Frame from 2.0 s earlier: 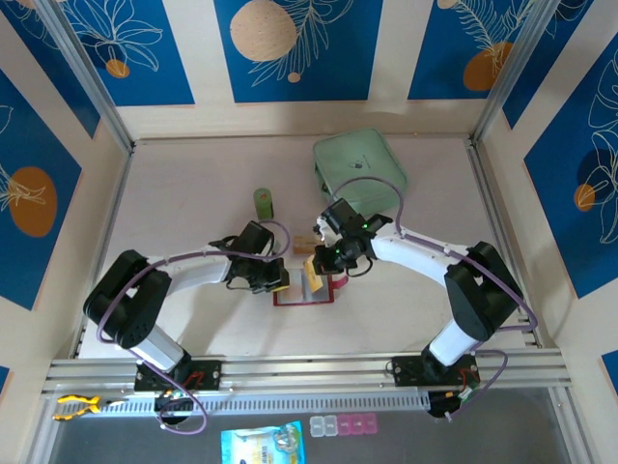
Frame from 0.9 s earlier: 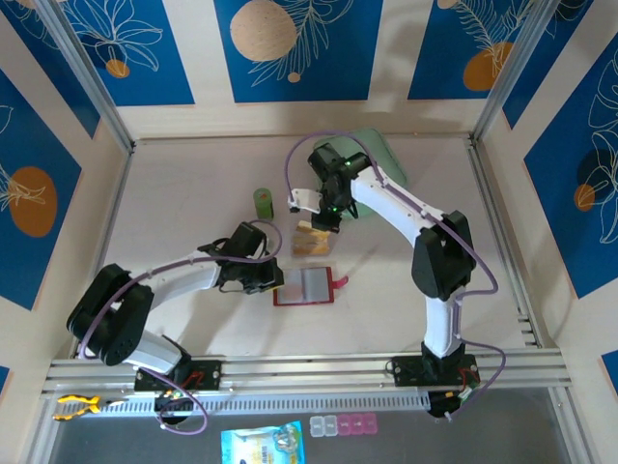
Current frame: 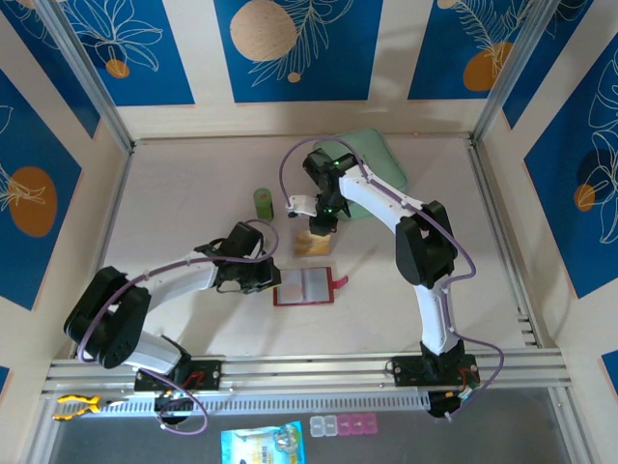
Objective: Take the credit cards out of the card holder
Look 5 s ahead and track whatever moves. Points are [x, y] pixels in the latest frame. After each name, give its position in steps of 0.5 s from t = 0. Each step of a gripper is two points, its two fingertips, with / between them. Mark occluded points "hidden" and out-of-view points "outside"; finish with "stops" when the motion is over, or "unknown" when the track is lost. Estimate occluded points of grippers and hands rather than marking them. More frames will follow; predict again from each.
robot's right gripper: [324, 227]/[325, 224] [320, 226]/[322, 222] [313, 238]/[317, 237] [311, 250]/[314, 251] [306, 259]/[310, 260] [302, 269]/[309, 270] [298, 274]/[306, 276] stops

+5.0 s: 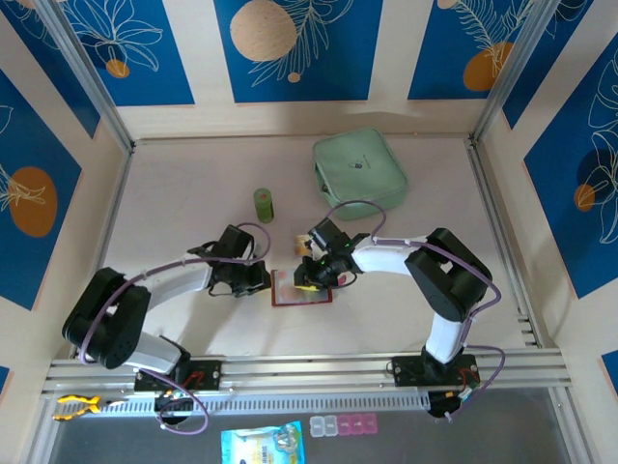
robot's left gripper: [268, 283]/[270, 283] [279, 281]/[286, 278] [287, 283]/[291, 281] [290, 279]/[294, 277] [306, 275]/[311, 274] [315, 274]/[322, 272] [314, 271]/[323, 269] [296, 269]/[304, 266] [280, 273]/[286, 271] [279, 278]/[282, 276] [279, 282]/[279, 282]
robot's right gripper: [301, 278]/[308, 279] [301, 278]/[308, 280] [301, 278]/[308, 280] [308, 268]/[315, 270] [333, 263]/[339, 266] [344, 267]/[351, 270] [344, 266]/[350, 270] [324, 267]/[331, 270] [312, 266]/[319, 268] [306, 268]/[313, 270] [302, 268]/[309, 270]

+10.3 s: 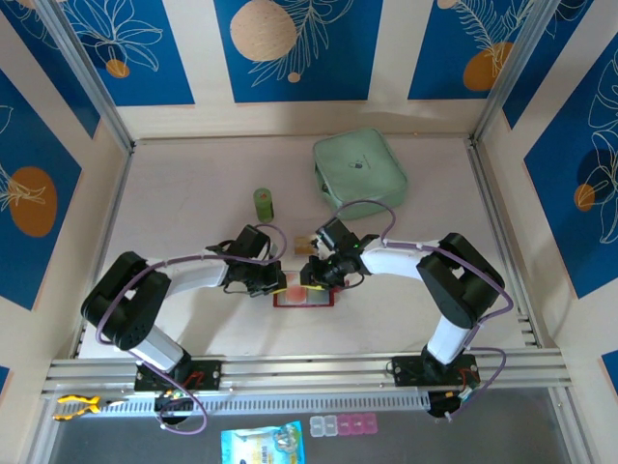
red and white credit card: [296, 287] [296, 287] [296, 287] [303, 287] [310, 273] [313, 250] [314, 229] [312, 218] [312, 228] stops
robot's right gripper: [307, 276]/[313, 278] [308, 279]/[312, 280] [307, 279]/[309, 280] [316, 274]/[317, 275] [323, 264]/[323, 264] [328, 241]/[329, 240] [325, 215]/[325, 214] [322, 210]/[322, 210] [323, 219]/[324, 215] [316, 216]/[318, 211] [309, 220]/[313, 217]

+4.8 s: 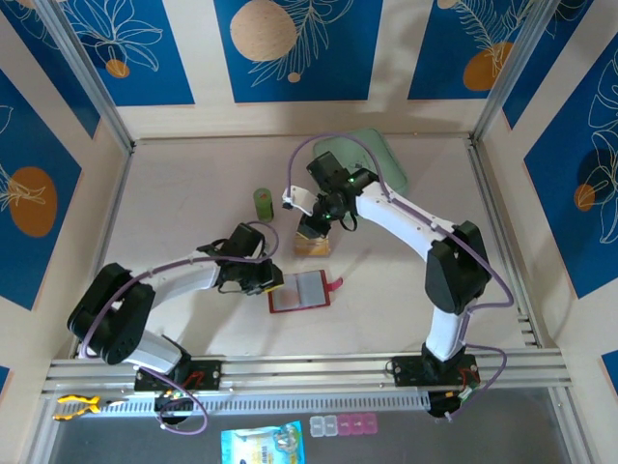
robot's left gripper: [277, 282]/[281, 280] [275, 282]/[280, 280] [273, 282]/[278, 280] [273, 281]/[278, 279] [273, 281]/[277, 279] [272, 281]/[277, 279] [272, 281]/[277, 279] [272, 283]/[276, 281] [270, 287]/[272, 286] stops
robot's right gripper: [309, 224]/[312, 219] [319, 218]/[321, 218] [319, 225]/[321, 225] [320, 218]/[322, 218] [319, 208]/[321, 207] [319, 212]/[322, 212] [320, 214]/[322, 214] [314, 220]/[317, 220] [301, 264]/[306, 264] [298, 275]/[304, 276] [293, 280]/[299, 280]

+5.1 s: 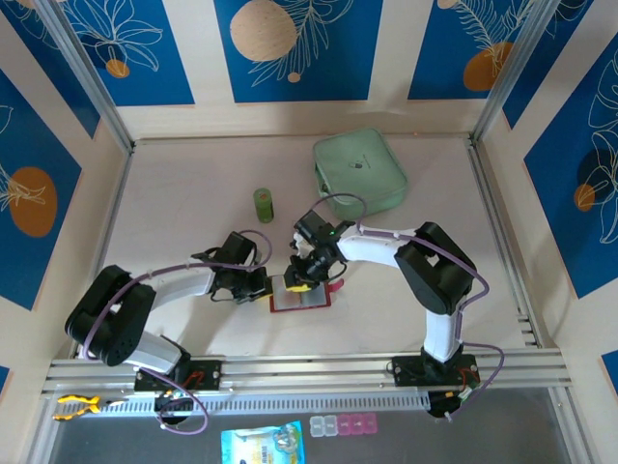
robot's left gripper: [269, 290]/[270, 289] [268, 289]/[269, 289] [266, 285]/[269, 284] [276, 281]/[282, 277] [278, 285]/[283, 282] [282, 283]/[287, 280] [288, 279]/[293, 277] [294, 277]/[300, 274] [304, 280]/[314, 275] [315, 282]/[329, 275] [303, 270]/[316, 264]
robot's right gripper: [292, 282]/[298, 282] [298, 283]/[305, 283] [300, 283]/[307, 284] [301, 284]/[307, 284] [301, 284]/[307, 285] [301, 284]/[306, 285] [303, 280]/[310, 281] [312, 279]/[318, 281] [335, 263]/[344, 265] [348, 277]/[359, 280] [344, 280]/[347, 281]

